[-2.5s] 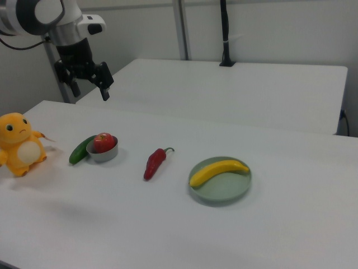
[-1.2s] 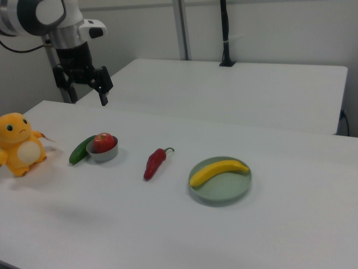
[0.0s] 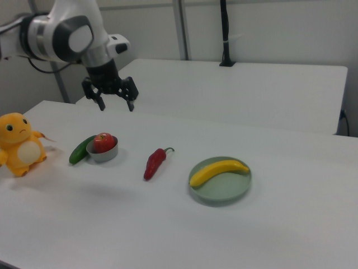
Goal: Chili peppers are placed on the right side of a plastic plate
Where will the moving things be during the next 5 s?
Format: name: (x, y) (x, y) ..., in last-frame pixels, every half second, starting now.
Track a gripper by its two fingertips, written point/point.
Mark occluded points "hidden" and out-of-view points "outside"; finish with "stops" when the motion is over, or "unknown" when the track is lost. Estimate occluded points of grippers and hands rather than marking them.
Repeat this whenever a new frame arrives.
red chili pepper: (156, 163) (156, 163) (156, 163) (156, 163) (156, 163) (155, 163) (155, 163) (154, 161) (153, 154) (152, 149) (153, 147)
gripper: (131, 110)/(105, 109) (150, 125)/(126, 124) (159, 140)/(136, 139) (163, 155)/(140, 154) (164, 162)/(141, 162) (160, 165)/(147, 165) (159, 166)/(149, 165) (159, 165)/(149, 165) (158, 158)/(148, 158) (157, 153)/(147, 153) (157, 152)/(147, 152)

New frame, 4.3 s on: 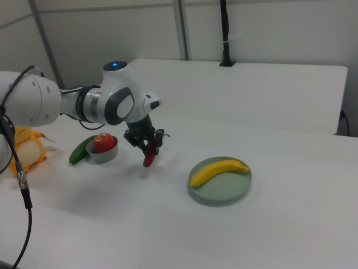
red chili pepper: (152, 150) (152, 149) (159, 138) (185, 135) (216, 148) (245, 167) (262, 181) (265, 188) (265, 190) stops
gripper: (157, 153)/(147, 153) (157, 153)/(147, 153) (161, 143)/(151, 143) (188, 135)/(177, 135) (223, 147)/(211, 147) (257, 164)/(243, 165) (270, 183)/(257, 185) (272, 189)/(259, 191) (276, 185)/(252, 189) (279, 163)/(251, 168) (253, 117)/(222, 120)

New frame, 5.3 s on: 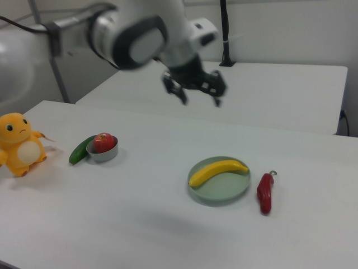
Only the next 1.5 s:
gripper: (217, 104)/(186, 102) (140, 98)/(113, 88) (96, 103)/(71, 94) (105, 106)/(80, 99)

